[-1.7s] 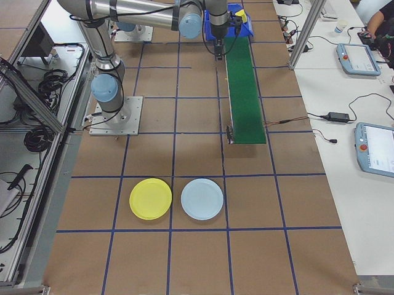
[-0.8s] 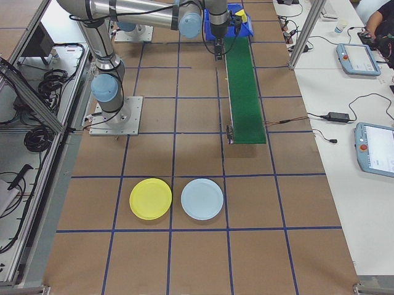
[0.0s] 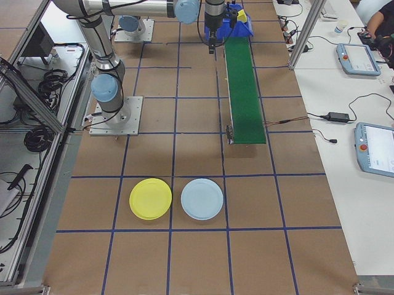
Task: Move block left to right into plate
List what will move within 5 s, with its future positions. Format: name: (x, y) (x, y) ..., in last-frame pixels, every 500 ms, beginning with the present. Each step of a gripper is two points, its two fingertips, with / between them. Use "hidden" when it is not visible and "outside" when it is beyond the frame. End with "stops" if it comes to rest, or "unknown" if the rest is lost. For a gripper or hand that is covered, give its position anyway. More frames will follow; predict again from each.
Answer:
yellow block: (241, 17) (241, 17) (241, 17) (241, 17) (241, 17) (242, 17) (242, 17) (239, 11) (237, 8) (237, 19) (236, 29)
robot's left gripper: outside/(235, 5) (248, 4)/(240, 12) (248, 13)/(240, 20) (248, 13)/(240, 20) (247, 14)/(239, 20) (245, 16)/(244, 18) (245, 16)/(244, 16) (245, 11)/(244, 12) (241, 3)/(240, 4) (241, 17)/(240, 18) (242, 31)/(239, 33)
robot's right gripper: (213, 40)/(211, 54) (197, 33)/(195, 47) (201, 33)/(199, 46) (205, 36)/(203, 48) stops

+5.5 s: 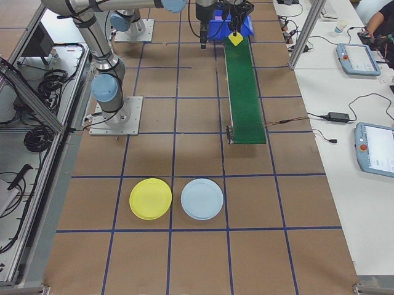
yellow block: (236, 39) (235, 40) (235, 42) (234, 43) (235, 46) (235, 49) (236, 52) (236, 56) (237, 60) (237, 64) (238, 68)
robot's left gripper: (240, 34)/(236, 38) (240, 34)/(235, 38) (242, 32)/(233, 40) (242, 32)/(233, 39) (242, 22)/(234, 30) (239, 6)/(233, 14) (230, 9)/(227, 16) (224, 17)/(224, 24) (221, 25)/(221, 26) (226, 18)/(226, 19) (234, 12)/(234, 13)

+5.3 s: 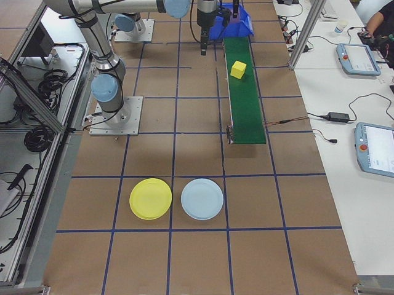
yellow block: (238, 70) (239, 74) (240, 78) (240, 82) (241, 86) (241, 91) (241, 95) (242, 99) (242, 104) (243, 109) (244, 112)
purple block: (235, 17) (235, 25) (236, 33) (237, 41) (237, 44) (237, 47) (238, 51) (239, 54) hidden hidden (240, 65)
robot's left gripper: (236, 16)/(236, 18) (239, 29)/(239, 31) (238, 32)/(238, 41) (237, 31)/(237, 39) (229, 9)/(230, 18) outside stops
robot's right gripper: (205, 44)/(203, 55) (205, 45)/(203, 56) (205, 48)/(204, 59) (206, 47)/(204, 59) (206, 47)/(204, 59) (207, 47)/(205, 59) (209, 54)/(207, 65) (228, 70)/(227, 81) (248, 81)/(245, 95) (249, 98)/(246, 113) (248, 109)/(246, 116)

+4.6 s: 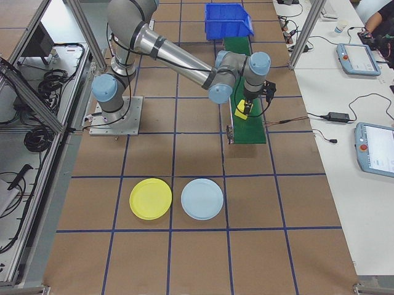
yellow block: (243, 109) (244, 112) (241, 121) (238, 130) (202, 158) (165, 187) (144, 203) stops
purple block: hidden (240, 65) (241, 68) (241, 72) (242, 76) (242, 81) (242, 85) (243, 90) (244, 95) hidden hidden
robot's right gripper: (249, 99)/(246, 114) (247, 110)/(246, 116) (248, 114)/(248, 117) (238, 135)/(238, 137) (204, 167)/(204, 170) (155, 192)/(153, 200) (152, 191)/(148, 212) (159, 188)/(156, 210) (203, 162)/(205, 182) (241, 112)/(244, 130) (252, 95)/(254, 112)

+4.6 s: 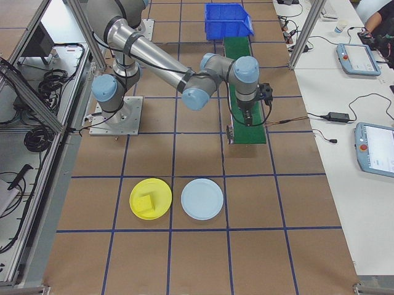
purple block: hidden hidden (246, 109) (246, 115) (240, 129) (222, 154) (204, 179) (193, 195) stops
robot's right gripper: (244, 107)/(247, 124) (253, 94)/(255, 111) (253, 98)/(255, 114) (246, 114)/(246, 122) (251, 122)/(251, 126) (243, 156)/(244, 161) (202, 185)/(204, 199) (193, 185)/(197, 204) (211, 158)/(214, 178) (228, 94)/(227, 110) (225, 52)/(222, 65)

